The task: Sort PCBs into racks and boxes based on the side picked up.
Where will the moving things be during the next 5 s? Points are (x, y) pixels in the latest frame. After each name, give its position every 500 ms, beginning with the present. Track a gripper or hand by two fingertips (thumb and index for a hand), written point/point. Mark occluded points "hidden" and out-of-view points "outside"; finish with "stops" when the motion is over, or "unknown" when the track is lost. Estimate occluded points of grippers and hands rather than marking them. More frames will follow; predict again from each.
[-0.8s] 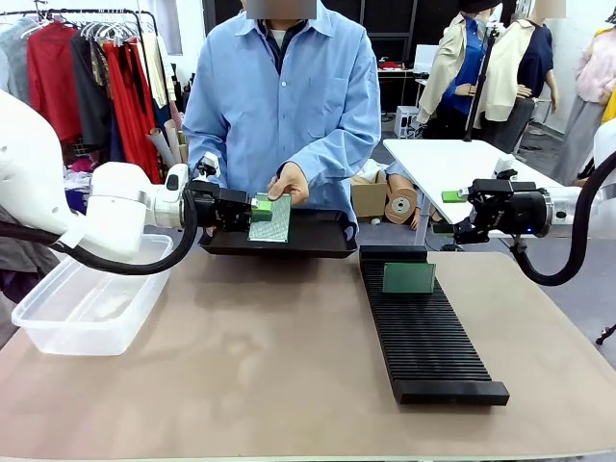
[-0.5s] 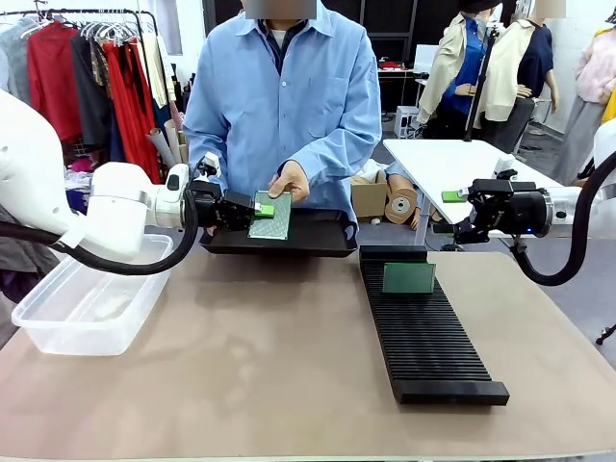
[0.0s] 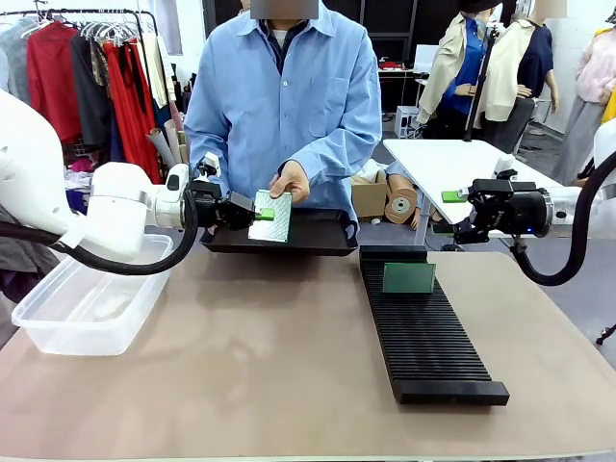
green circuit board: (270, 216) (270, 216) (270, 216) (270, 216) (270, 216) (270, 216) (270, 216) (252, 211) (165, 211) (100, 226) (85, 245)
black tray: (279, 232) (279, 232) (279, 231) (280, 231) (275, 229) (271, 228) (272, 228) (279, 228) (289, 228) (291, 229) (285, 229)
hand on the left: (212, 219)/(211, 233) (212, 219)/(211, 233) (212, 218)/(212, 233) (212, 218)/(212, 233) (208, 216)/(205, 230) (205, 215)/(202, 229) (206, 215)/(203, 229) (212, 216)/(211, 229) (221, 215)/(220, 229) (225, 215)/(223, 229) (218, 217)/(217, 232)
hand on the right: (272, 194)/(269, 192) (272, 194)/(269, 192) (272, 194)/(269, 192) (277, 188)/(281, 195) (356, 212)/(366, 230) (343, 212)/(342, 230) (345, 212)/(343, 229) (351, 215)/(349, 232) (360, 216)/(359, 234) (362, 218)/(361, 235) (356, 219)/(355, 235)
robot's left gripper: (276, 215)/(276, 216) (276, 215)/(276, 216) (276, 215)/(276, 216) (276, 215)/(276, 216) (276, 215)/(276, 216) (276, 215)/(276, 216) (276, 215)/(276, 216) (258, 209)/(258, 210) (172, 211)/(172, 212) (100, 229)/(100, 229) (91, 246)/(89, 246)

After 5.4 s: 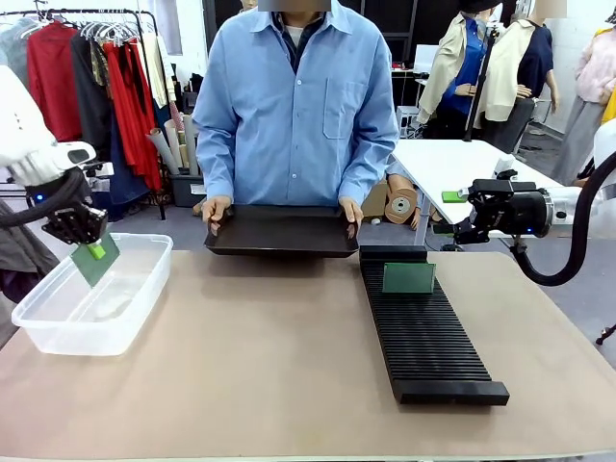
green circuit board: (95, 258) (105, 271) (115, 284) (122, 291) (120, 304) stops
robot's left gripper: (98, 257)/(97, 257) (116, 277)/(115, 277) (124, 292)/(123, 293) (125, 293)/(122, 294) (131, 287)/(114, 292) (127, 271)/(94, 275) (128, 266)/(94, 270) (128, 267)/(93, 270) (128, 268)/(94, 271) (139, 258)/(108, 268) (151, 222)/(134, 246)

